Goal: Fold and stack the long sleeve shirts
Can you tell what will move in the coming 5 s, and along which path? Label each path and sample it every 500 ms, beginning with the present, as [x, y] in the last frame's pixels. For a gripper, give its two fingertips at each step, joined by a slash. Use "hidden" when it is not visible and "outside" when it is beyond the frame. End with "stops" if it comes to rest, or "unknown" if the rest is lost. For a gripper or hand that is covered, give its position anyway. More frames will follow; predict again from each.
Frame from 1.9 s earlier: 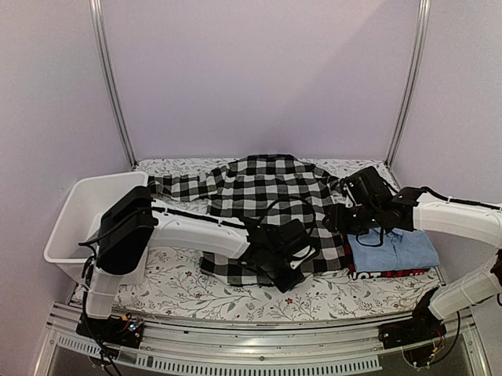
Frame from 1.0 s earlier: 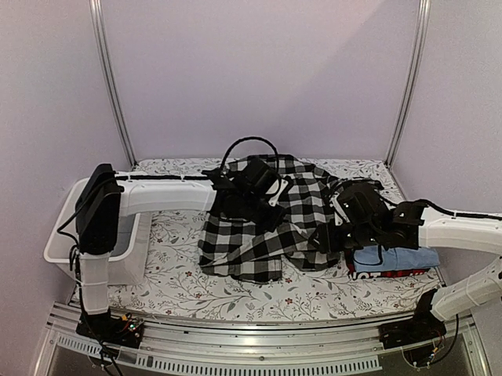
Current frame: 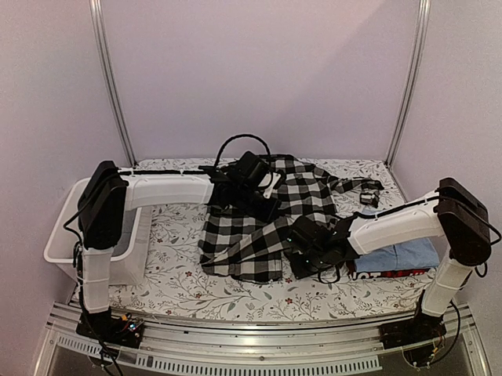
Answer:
robot's right gripper: [293, 269]/[304, 266] [297, 257]/[297, 257] [295, 258]/[306, 255] [274, 254]/[287, 250] [281, 260]/[286, 259] [291, 255]/[291, 255] [293, 270]/[307, 267] [297, 278]/[320, 273] [292, 280]/[318, 271] [301, 265]/[318, 262] [318, 270]/[336, 268]

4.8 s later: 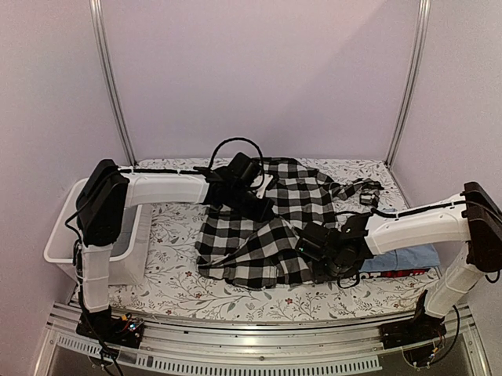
robot's left gripper: [272, 217]/[272, 217] [272, 217]/[272, 217] [272, 217]/[272, 217] [279, 247]/[279, 247] [266, 238]/[274, 243] [226, 241]/[235, 241] [212, 236]/[221, 234] [211, 236]/[220, 234] [211, 236]/[219, 235] [209, 236]/[218, 234] [190, 176]/[201, 173]
robot's right gripper: [318, 274]/[335, 271] [320, 265]/[334, 264] [335, 264]/[335, 264] [348, 268]/[353, 267] [317, 245]/[333, 245] [305, 248]/[321, 248] [302, 267]/[319, 262] [294, 271]/[305, 266] [309, 274]/[309, 274] [305, 290]/[322, 282] [277, 237]/[300, 235]

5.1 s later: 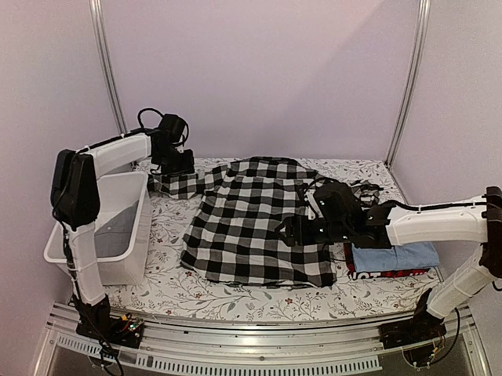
robot's left gripper: [181, 174]/[193, 171] [167, 175]/[180, 175] [151, 189]/[165, 189] [168, 167]/[182, 167] [179, 184]/[192, 182] [180, 190]/[192, 188] [191, 190]/[192, 190] [200, 180]/[200, 180] [238, 187]/[247, 189] [198, 173]/[210, 173] [189, 183]/[201, 182]
robot's right gripper: [275, 231]/[298, 230] [274, 215]/[295, 216] [268, 221]/[288, 221] [268, 225]/[287, 224] [268, 223]/[287, 222] [268, 224]/[286, 223] [270, 230]/[288, 229] [270, 230]/[288, 229] [271, 228]/[290, 227] stops

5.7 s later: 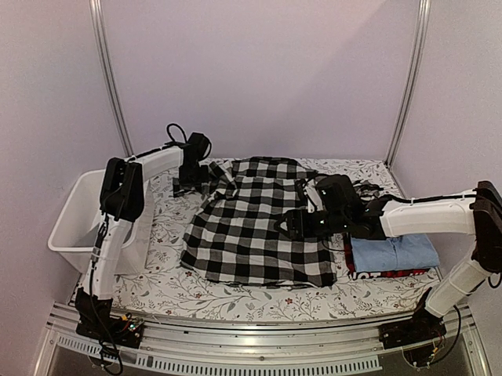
black and white checkered shirt: [263, 222] [265, 223] [267, 224] [267, 224] [267, 224] [268, 228] [269, 242] [270, 247] stops
robot's left gripper: [196, 184]/[196, 184] [222, 147]/[223, 147] [251, 199]/[263, 203] [189, 231]/[203, 231] [176, 252]/[191, 252] [187, 263]/[187, 263] [188, 288]/[188, 288] [176, 286]/[187, 287] [175, 285]/[186, 286] [174, 288]/[183, 289] [173, 290]/[182, 290]
robot's right gripper: [275, 226]/[294, 226] [281, 210]/[301, 211] [291, 195]/[312, 199] [310, 240]/[329, 243] [320, 270]/[337, 272] [328, 278]/[329, 278] [331, 303]/[335, 303] [290, 245]/[313, 246] [277, 221]/[291, 223] [272, 228]/[285, 229] [272, 230]/[282, 231]

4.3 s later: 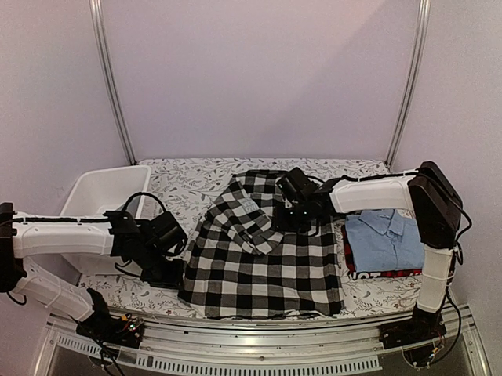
black and white checkered shirt: [270, 247] [270, 247] [270, 247] [270, 246] [274, 242] [279, 239] [283, 237] [285, 239] [285, 239] [284, 242] [284, 244]
robot's left gripper: [174, 287]/[184, 288] [173, 289]/[182, 290] [173, 290]/[182, 291] [179, 293]/[181, 293] [193, 281]/[193, 281] [230, 277]/[230, 277] [249, 279]/[249, 279] [260, 287]/[260, 287] [261, 292]/[266, 293] [246, 222]/[254, 222] [237, 187]/[240, 187]
robot's right gripper: [273, 226]/[286, 227] [272, 230]/[285, 231] [277, 233]/[277, 233] [267, 203]/[267, 203] [262, 139]/[262, 139] [283, 107]/[283, 107] [297, 96]/[297, 96] [296, 110]/[296, 110] [294, 115]/[294, 115] [283, 134]/[283, 134] [271, 155]/[271, 155]

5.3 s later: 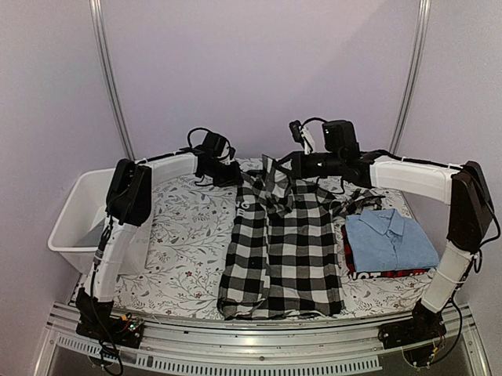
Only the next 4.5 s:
white plastic bin: [104, 221] [107, 213] stops
robot's left gripper: [240, 182]/[242, 181] [246, 178]/[249, 177] [241, 173]/[249, 170] [231, 144]/[241, 142] [237, 179]/[246, 178] [247, 191]/[253, 191] [236, 213]/[246, 214] [238, 236]/[251, 241] [239, 240]/[252, 246] [249, 245]/[250, 245]
robot's right gripper: [275, 166]/[275, 166] [273, 157]/[274, 157] [267, 173]/[268, 173] [268, 176]/[268, 176] [263, 182]/[264, 182] [262, 184]/[262, 184] [266, 203]/[273, 201] [266, 242]/[283, 231] [265, 251]/[280, 238] [267, 239]/[268, 238]

